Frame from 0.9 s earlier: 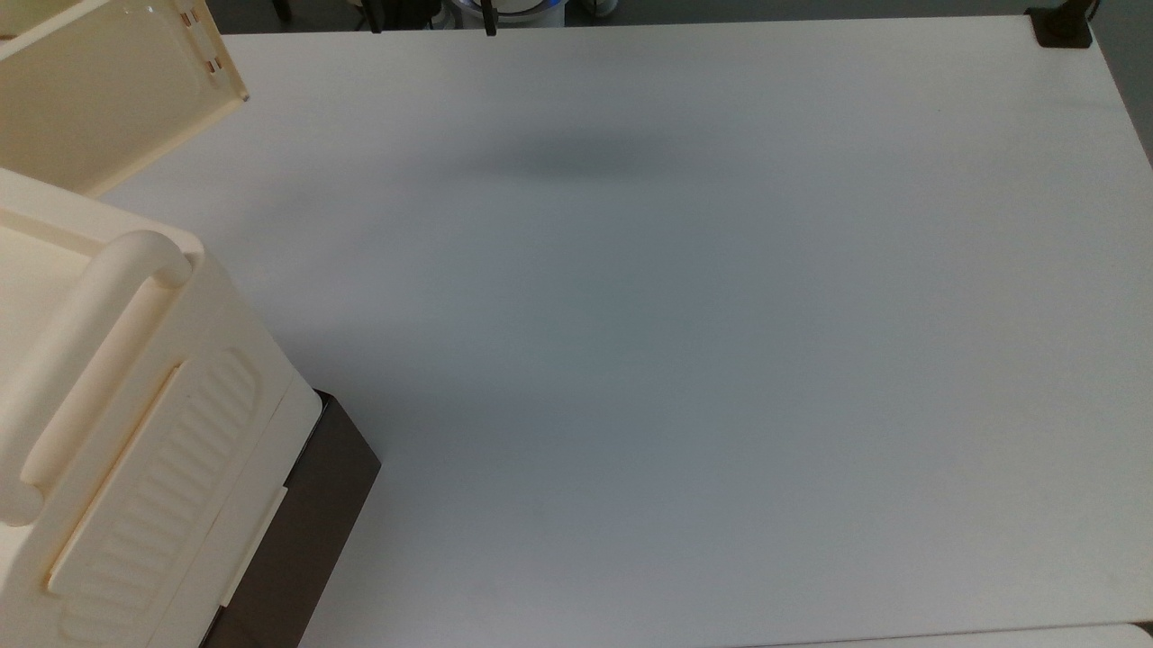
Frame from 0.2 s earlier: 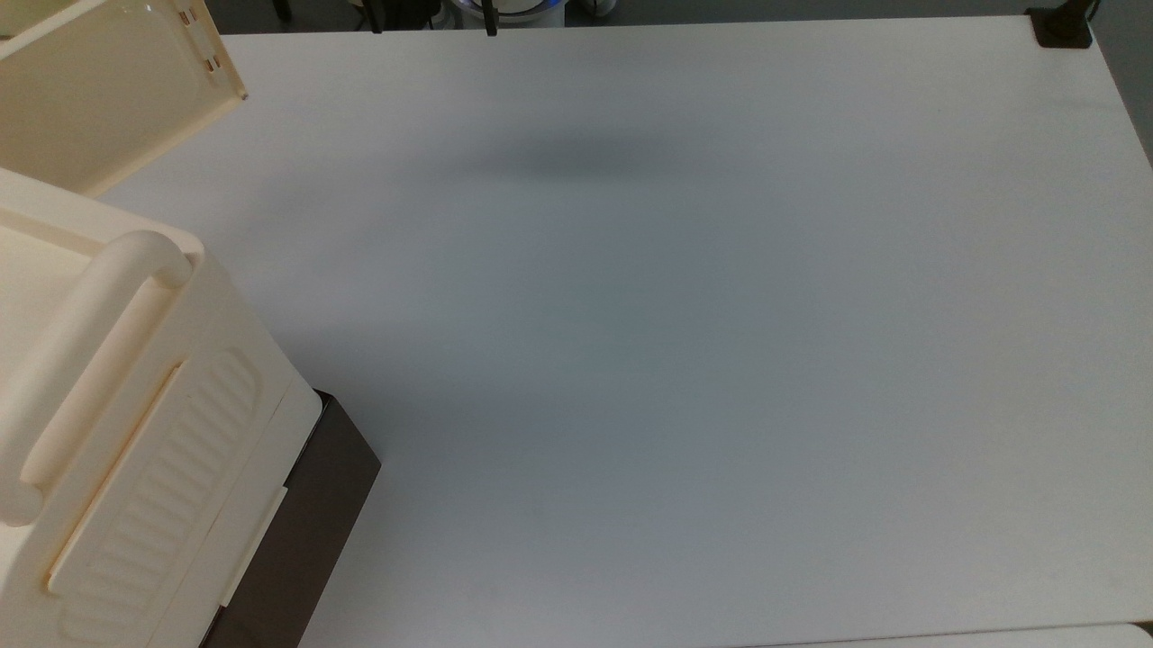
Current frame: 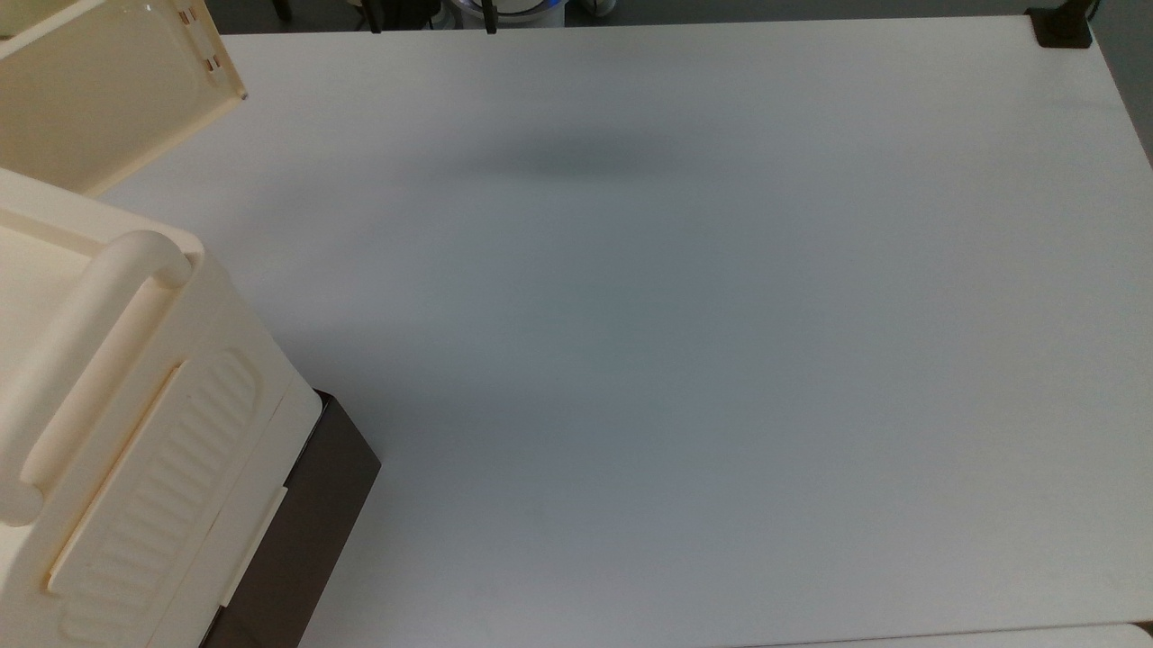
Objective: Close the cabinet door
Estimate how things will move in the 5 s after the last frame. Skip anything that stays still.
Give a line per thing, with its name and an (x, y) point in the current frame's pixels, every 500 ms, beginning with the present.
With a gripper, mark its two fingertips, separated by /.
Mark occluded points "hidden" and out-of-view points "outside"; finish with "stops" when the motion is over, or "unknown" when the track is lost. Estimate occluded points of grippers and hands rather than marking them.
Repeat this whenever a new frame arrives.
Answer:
cream cabinet door: (68, 112) (68, 112) (68, 112) (68, 112) (83, 141) (90, 191) hidden hidden hidden hidden hidden
black robot gripper: (375, 29)/(490, 32) outside outside outside (77, 61)/(96, 67) (45, 128)/(57, 138) (28, 181)/(40, 193) (95, 208)/(109, 217) (220, 146)/(251, 155) outside outside

